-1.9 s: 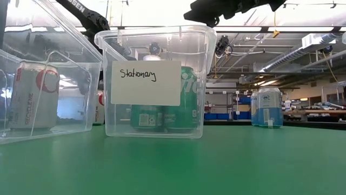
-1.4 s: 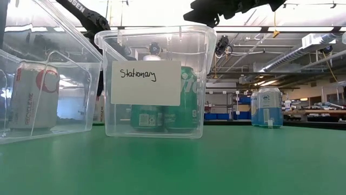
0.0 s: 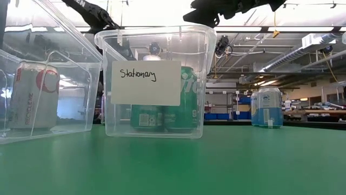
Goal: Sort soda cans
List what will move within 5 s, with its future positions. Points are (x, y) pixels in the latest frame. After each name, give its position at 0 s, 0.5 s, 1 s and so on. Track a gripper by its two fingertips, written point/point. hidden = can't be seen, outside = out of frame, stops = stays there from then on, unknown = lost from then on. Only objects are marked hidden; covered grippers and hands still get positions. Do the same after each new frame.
silver Diet Coke can: (111, 107) (111, 107) (112, 106) (112, 106) (112, 106) (112, 103) (112, 77) (109, 43) (103, 6) (31, 4) (2, 35)
robot's left gripper: (108, 89)/(117, 87) (106, 95)/(116, 93) (110, 97)/(119, 95) (110, 100)/(119, 98) (112, 94)/(118, 92) (106, 89)/(111, 87) (109, 54)/(113, 51) (104, 12)/(107, 5) outside outside outside

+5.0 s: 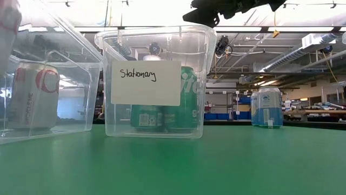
silver Diet Coke can: (2, 35) (2, 76) (3, 91) stops
robot's left gripper: outside outside outside outside (28, 33)/(22, 20) (90, 13)/(90, 12) (107, 6)/(107, 6) (104, 1)/(104, 1) (103, 2)/(103, 2) stops
robot's right gripper: (190, 6)/(183, 19) (190, 6)/(183, 19) (190, 6)/(183, 19) (190, 5)/(183, 18) (186, 8)/(182, 18) (187, 40)/(191, 46) (177, 75)/(183, 80) (172, 84)/(180, 90) (183, 89)/(191, 93) (179, 85)/(185, 89) (173, 92)/(180, 95)

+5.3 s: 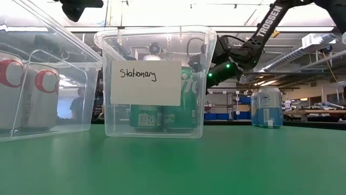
silver Diet Coke can: hidden hidden (176, 48) (137, 14) (87, 18) (77, 39) (77, 64) (72, 78) (66, 90) (60, 94) (36, 110)
clear plastic bin: (34, 75) (34, 75) (34, 75) (34, 75) (34, 75) (35, 75) (37, 74) (39, 73) (40, 73) stops
robot's left gripper: (103, 4)/(103, 4) (103, 3)/(103, 3) (85, 16)/(85, 16) (84, 13)/(84, 13) outside stops
robot's right gripper: (172, 93)/(178, 96) (172, 79)/(177, 82) (177, 29)/(181, 36) outside/(151, 3) outside/(100, 3) (81, 16)/(90, 29) (80, 37)/(89, 48) (77, 50)/(88, 60) (77, 51)/(90, 63) (79, 50)/(91, 61) (83, 39)/(86, 45)

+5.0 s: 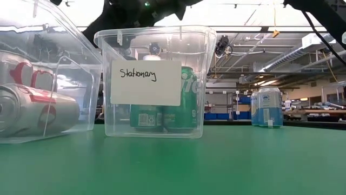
silver Diet Coke can: (36, 110) (35, 110) (35, 110) (35, 110) (34, 110) (34, 110) (35, 110) (37, 110) (37, 110) (38, 111) (45, 111)
robot's left gripper: outside (89, 5)/(89, 5) outside outside (10, 48)/(10, 48) (3, 79)/(3, 79) (13, 85)/(13, 85) (43, 36)/(43, 36) (47, 75)/(47, 75) (58, 93)/(58, 93) (75, 57)/(75, 57)
robot's right gripper: (83, 39)/(86, 45) (128, 46)/(128, 46) (168, 42)/(168, 42) (182, 38)/(182, 38) stops

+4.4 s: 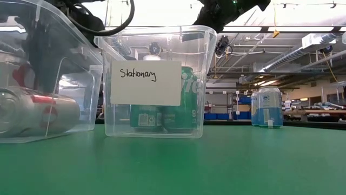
silver Diet Coke can: (37, 111) (44, 111) (51, 111) (52, 111) (53, 111) (53, 112) (53, 111) (50, 112) (51, 111) (54, 112) (51, 112)
robot's left gripper: (50, 94)/(50, 94) (76, 70)/(76, 70) (36, 83)/(36, 83) (36, 94)/(36, 94) (42, 96)/(42, 96) (58, 76)/(58, 76) (52, 85)/(52, 85) (36, 98)/(36, 98) (38, 80)/(38, 80) (34, 96)/(34, 96) (43, 85)/(43, 85)

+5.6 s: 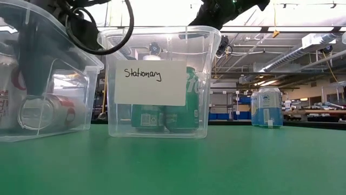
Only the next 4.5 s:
silver Diet Coke can: (7, 93) (7, 93) (10, 94) (14, 96) stops
silver Diet Coke can: (51, 112) (50, 112) (55, 106) (55, 109) (53, 111) stops
robot's left gripper: (33, 93)/(33, 93) (39, 100)/(39, 100) (48, 84)/(48, 84) (66, 66)/(66, 66) (61, 68)/(61, 68) (31, 93)/(31, 92) (37, 102)/(37, 102) (52, 78)/(52, 78) (52, 85)/(52, 85) (42, 101)/(42, 101)

